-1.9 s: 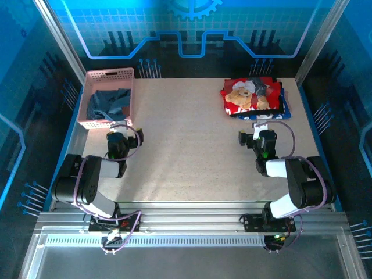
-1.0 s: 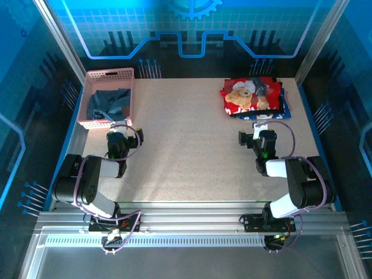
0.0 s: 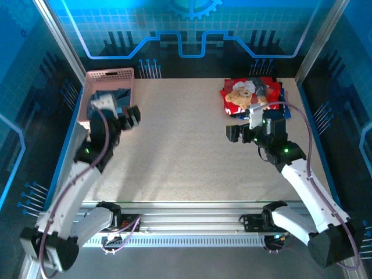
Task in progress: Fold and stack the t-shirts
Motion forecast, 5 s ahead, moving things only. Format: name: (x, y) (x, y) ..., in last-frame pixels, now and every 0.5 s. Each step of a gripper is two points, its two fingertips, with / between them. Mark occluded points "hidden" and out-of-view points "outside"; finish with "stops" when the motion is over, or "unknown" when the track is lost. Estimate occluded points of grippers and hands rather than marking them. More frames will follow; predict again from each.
dark blue t-shirt: (109, 105) (109, 105) (109, 105) (110, 104) (114, 102) (129, 83) (168, 93) (213, 135) (215, 146) (217, 149) (218, 149)
robot's left gripper: (110, 112)/(133, 107) (105, 107)/(122, 97) (112, 115)/(125, 109) (117, 111)/(122, 109) (113, 79)/(113, 79) (112, 12)/(112, 12) (176, 11)/(176, 11) (232, 81)/(232, 81) (244, 82)/(245, 82) (206, 116)/(223, 111) (198, 170)/(207, 167)
robot's right gripper: (229, 126)/(249, 121) (202, 130)/(219, 124) (200, 136)/(217, 130) (199, 136)/(216, 130) (198, 134)/(216, 129) (200, 128)/(216, 124) (212, 123)/(229, 123) (237, 133)/(254, 140) (237, 136)/(254, 142) (237, 143)/(254, 150) (244, 139)/(263, 147)

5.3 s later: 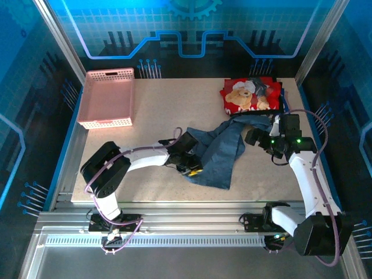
dark blue t-shirt: (218, 149) (205, 141) (205, 141) (205, 141) (205, 140) (206, 138) (206, 136) (206, 133) (203, 126) (200, 118) (202, 95)
robot's left gripper: (196, 172)/(200, 170) (169, 145)/(173, 143) (168, 142)/(179, 136) (178, 182)/(188, 177) (183, 179)/(189, 175) (186, 163)/(186, 163) (177, 156)/(177, 156) (149, 127)/(149, 127) (130, 116)/(130, 116) (119, 104)/(120, 104) (103, 23)/(103, 23)
robot's right gripper: (248, 138)/(267, 147) (252, 139)/(270, 148) (256, 142)/(272, 151) (251, 150)/(266, 159) (249, 153)/(263, 161) (248, 156)/(259, 163) (254, 146)/(258, 149) (270, 119)/(271, 120) (269, 114)/(269, 114) (266, 100)/(266, 100) (286, 36)/(286, 37)

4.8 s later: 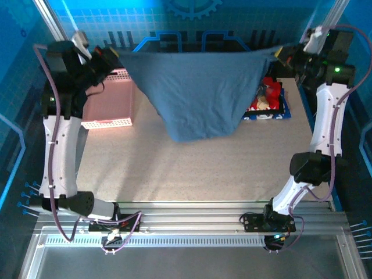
dark blue t-shirt: (199, 90) (207, 102) (192, 122) (196, 138) (196, 139) (195, 141) (197, 142) (199, 144) stops
robot's left gripper: (114, 54)/(114, 54) (115, 55)/(115, 55) (130, 141)/(130, 141) (127, 160)/(127, 160) (126, 163)/(126, 163) (120, 176)/(130, 163) (124, 174)/(133, 162) (125, 176)/(134, 164) (129, 174)/(138, 162) (135, 172)/(144, 161) (144, 186)/(152, 179)
robot's right gripper: (276, 55)/(277, 55) (282, 59)/(282, 60) (248, 150)/(248, 150) (242, 162)/(251, 171) (257, 161)/(265, 170) (260, 163)/(268, 172) (263, 165)/(264, 165) (272, 164)/(273, 164) (272, 142)/(273, 143) (271, 138)/(280, 147) (269, 163)/(276, 174)

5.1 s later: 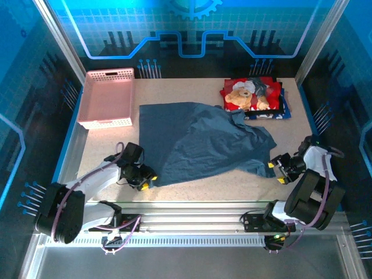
dark blue t-shirt: (200, 143) (200, 142) (201, 141) (201, 135) (199, 137) (190, 144) (189, 150) (188, 146) (187, 122) (186, 93) (201, 84)
robot's left gripper: (148, 185)/(154, 179) (157, 175)/(157, 175) (157, 172)/(157, 172) (146, 159)/(147, 159) (144, 157)/(144, 156) (130, 166)/(130, 166) (127, 173)/(127, 173) (124, 169)/(124, 169) (110, 57)/(110, 56) (86, 23)/(86, 23) (115, 13)/(115, 13)
robot's right gripper: (270, 167)/(277, 178) (269, 171)/(274, 180) (273, 172)/(273, 172) (283, 155)/(283, 155) (274, 154)/(275, 154) (269, 163)/(270, 163) (258, 182)/(258, 182) (261, 164)/(261, 165) (283, 68)/(283, 69) (327, 41)/(327, 42) (328, 20)/(328, 20)

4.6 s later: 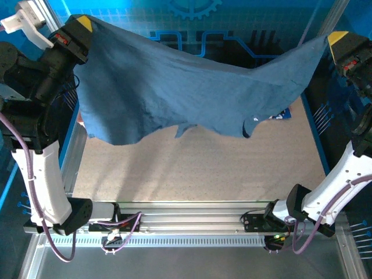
dark blue t-shirt: (186, 87) (204, 83) (210, 59) (202, 42) (205, 109) (197, 124) (190, 139) (186, 146) stops
robot's left gripper: (85, 19)/(85, 19) (123, 13)/(124, 13) outside outside (138, 142)/(138, 141) (121, 168)/(121, 168) (114, 185)/(114, 185) (106, 194)/(113, 179) (111, 165)/(121, 151) (121, 153)/(128, 144) (120, 156)/(128, 148)
robot's right gripper: (332, 36)/(332, 36) (318, 17)/(318, 18) outside (332, 8)/(332, 8) (268, 153)/(268, 153) (268, 170)/(268, 170) (261, 164)/(261, 164) (252, 154)/(257, 159) (253, 137)/(263, 144) (241, 147)/(247, 149) (254, 150)/(254, 150)

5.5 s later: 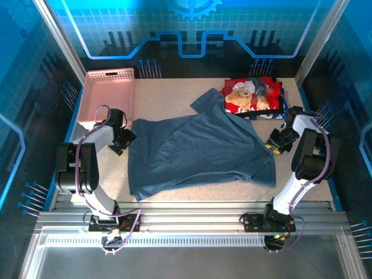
robot's left gripper: (123, 150)/(132, 140) (133, 169)/(145, 158) (133, 202)/(144, 194) (139, 197)/(142, 195) (143, 191)/(143, 191) (141, 191)/(142, 190) (140, 193)/(142, 191) (140, 194)/(141, 194) (139, 191)/(140, 191) stops
robot's right gripper: (268, 147)/(273, 151) (256, 137)/(269, 146) (252, 140)/(263, 149) (252, 143)/(264, 152) (254, 159)/(264, 166) (261, 159)/(269, 165) (261, 157)/(268, 163) (261, 157)/(268, 163) (261, 157)/(268, 163) (263, 158)/(269, 162) (265, 158)/(267, 160)

